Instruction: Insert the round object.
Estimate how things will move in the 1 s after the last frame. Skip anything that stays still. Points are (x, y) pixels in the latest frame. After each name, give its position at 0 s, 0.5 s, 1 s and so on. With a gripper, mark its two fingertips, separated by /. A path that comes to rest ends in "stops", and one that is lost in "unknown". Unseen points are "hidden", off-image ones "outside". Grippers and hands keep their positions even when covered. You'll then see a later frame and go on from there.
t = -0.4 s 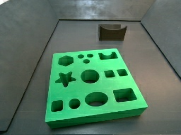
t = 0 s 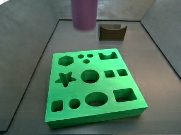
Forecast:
purple cylinder: (84, 8) (89, 34) (90, 56)
robot gripper: outside (75, 31)/(103, 34) (77, 54)/(102, 56)

